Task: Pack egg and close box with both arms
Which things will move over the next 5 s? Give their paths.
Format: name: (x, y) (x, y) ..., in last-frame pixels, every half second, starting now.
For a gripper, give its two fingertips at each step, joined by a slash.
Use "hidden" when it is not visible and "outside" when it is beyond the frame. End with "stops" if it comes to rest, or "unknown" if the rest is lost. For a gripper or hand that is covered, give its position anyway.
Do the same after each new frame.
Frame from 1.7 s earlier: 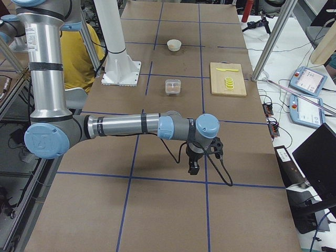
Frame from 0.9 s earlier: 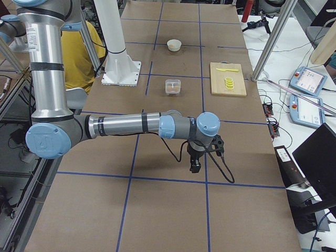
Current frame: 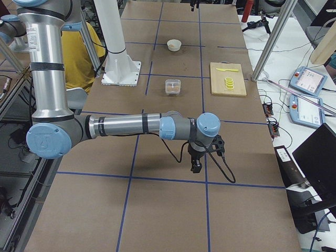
robot's left gripper: (196, 9)/(192, 12) (189, 25)/(183, 27) (180, 36)/(174, 36) (174, 42)/(170, 42) (174, 44)/(170, 44) (174, 44)/(170, 45) (174, 45)/(170, 45) stops

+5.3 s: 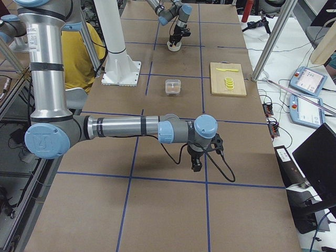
brown egg: (173, 46) (180, 40) (185, 42) (185, 48) (181, 58) (176, 68) (174, 74) (172, 79) (171, 81) (170, 83) (170, 85)
robot's left gripper: (173, 47)/(170, 47) (180, 41)/(177, 41) (188, 38)/(185, 40) (186, 48)/(185, 49) (181, 59)/(180, 61) (176, 70)/(174, 72) (173, 76)/(171, 79) (173, 80)/(171, 82) (173, 80)/(170, 82) (173, 79)/(169, 82) (174, 77)/(169, 81)
robot's right gripper: (190, 151)/(194, 168) (190, 149)/(194, 166) (191, 147)/(195, 164) (191, 144)/(195, 161) stops

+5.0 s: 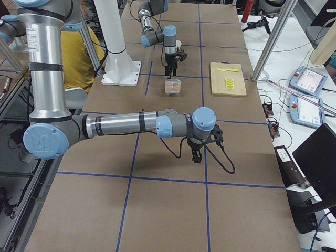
robot's left gripper: (175, 76)/(170, 81) (183, 61)/(179, 66) (194, 48)/(190, 52) (196, 45)/(193, 49) (198, 43)/(194, 48) (202, 34)/(198, 39) (207, 19)/(203, 24) (207, 1)/(203, 6) outside outside outside
robot's right gripper: (190, 142)/(194, 159) (193, 127)/(196, 142) (187, 111)/(187, 118) (181, 91)/(181, 91) (178, 70)/(178, 70) (186, 79)/(186, 80) (199, 109)/(198, 121) (207, 147)/(208, 163) (207, 153)/(209, 170) (205, 147)/(209, 164) (200, 146)/(205, 163)

